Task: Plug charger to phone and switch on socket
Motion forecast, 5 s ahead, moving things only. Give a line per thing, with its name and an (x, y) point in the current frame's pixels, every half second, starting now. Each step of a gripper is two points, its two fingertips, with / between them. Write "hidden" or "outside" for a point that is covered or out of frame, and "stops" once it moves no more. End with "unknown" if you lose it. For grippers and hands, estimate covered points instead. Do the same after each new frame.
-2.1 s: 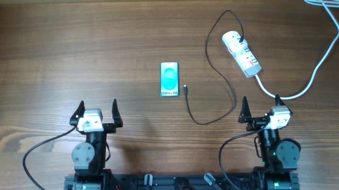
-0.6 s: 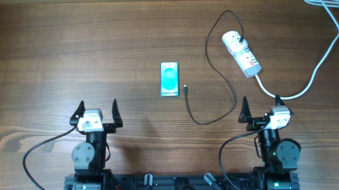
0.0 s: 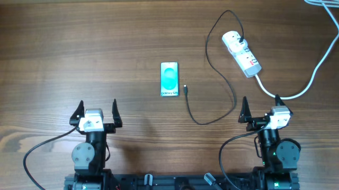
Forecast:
robot's left gripper: (84, 101)/(114, 100) (95, 92)/(128, 105) (95, 67)/(122, 69) (129, 56)/(149, 51) (149, 54)/(177, 51) (157, 68)/(181, 68) (158, 75)/(181, 76) (158, 76)/(181, 76) (157, 81)/(180, 80) (159, 80)/(179, 79) (160, 80)/(178, 79)

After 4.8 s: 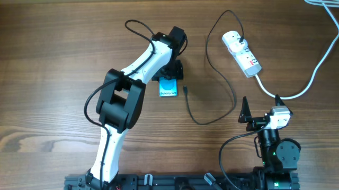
robot's left gripper: (161, 80)/(177, 79) (161, 80)/(177, 80) (160, 81)/(176, 81) (155, 81)/(174, 79) (156, 78)/(179, 76) (154, 78)/(177, 75) (153, 82)/(176, 79) (154, 81)/(176, 79) (156, 81)/(177, 79) stops

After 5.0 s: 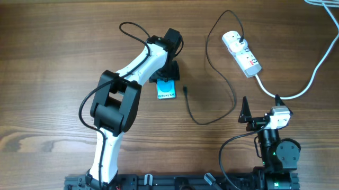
blue-screen Galaxy phone: (165, 82) (166, 85) (166, 87) (167, 86) (168, 86) (168, 86) (167, 86) (165, 88) (157, 86) (162, 80) (171, 73)
robot's left gripper: (158, 81)/(174, 80) (160, 84)/(175, 83) (159, 85)/(175, 83) (159, 86)/(176, 83) (158, 87)/(179, 84) (158, 89)/(179, 87) (160, 89)/(176, 87) (158, 91)/(173, 89) (148, 88)/(163, 85) (160, 91)/(174, 84) (176, 78)/(183, 66)

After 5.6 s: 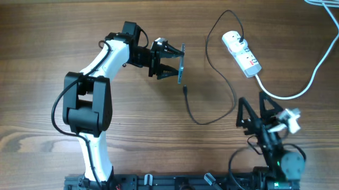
blue-screen Galaxy phone: (181, 64) (177, 63) (174, 62) (171, 61) hidden hidden hidden hidden hidden hidden (175, 59)
robot's left gripper: (180, 70)/(182, 56) (170, 66)/(171, 50) (170, 66)/(171, 50) (170, 66)/(171, 50) (170, 66)/(171, 50) (170, 66)/(171, 50) (170, 66)/(171, 50) (170, 66)/(171, 50) (170, 66)/(171, 50) (169, 66)/(170, 48) (169, 66)/(169, 46)
robot's right gripper: (242, 99)/(261, 91) (240, 87)/(262, 84) (203, 84)/(222, 80) (157, 74)/(187, 70) (159, 64)/(180, 63) (161, 62)/(178, 61) (162, 61)/(175, 60) (164, 60)/(175, 60) (168, 59)/(171, 59) (171, 58)/(171, 58) (175, 55)/(175, 56)

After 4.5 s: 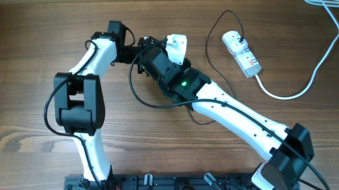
blue-screen Galaxy phone: hidden (175, 59) (173, 61) (172, 61) (172, 61) (172, 61) (166, 58) (154, 56) (114, 61) (102, 65) (102, 65)
robot's left gripper: (169, 66)/(170, 48) (169, 66)/(169, 46) (169, 62)/(169, 50) (169, 61)/(169, 51) (169, 59)/(169, 53) (169, 56)/(169, 56) (167, 59)/(167, 59) (156, 46)/(156, 46) (107, 55)/(107, 55) (96, 62)/(96, 61) (96, 61)/(96, 61)
robot's right gripper: (171, 58)/(171, 58) (175, 55)/(175, 56) (171, 62)/(171, 63) (173, 59)/(173, 60) (170, 61)/(170, 61) (168, 57)/(170, 64) (173, 38)/(190, 60) (203, 57)/(233, 65) (183, 84)/(203, 83) (183, 96)/(194, 95) (184, 95)/(193, 94)

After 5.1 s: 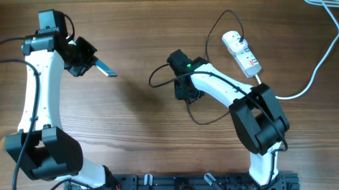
blue-screen Galaxy phone: (102, 65) (102, 65) (102, 65) (124, 46) (145, 37) (163, 37) (163, 36) (161, 34) stops
black charger cable: (216, 70) (216, 70) (217, 70) (213, 67) (209, 66) (205, 65) (206, 64) (204, 64) stops
robot's left gripper: (96, 61)/(96, 61) (96, 61)/(96, 61) (96, 61)/(96, 61) (114, 40)/(114, 40) (156, 29)/(156, 29) (168, 35)/(168, 35) (167, 33)/(167, 33) (164, 29)/(164, 29) stops
robot's right gripper: (183, 95)/(192, 94) (185, 95)/(190, 94) (187, 94)/(188, 94) (186, 91)/(186, 91) (172, 91)/(173, 91) (169, 84)/(170, 84) (176, 77)/(176, 77) (167, 80)/(167, 80) (168, 77)/(168, 77) (168, 75)/(168, 75) (168, 75)/(168, 75)

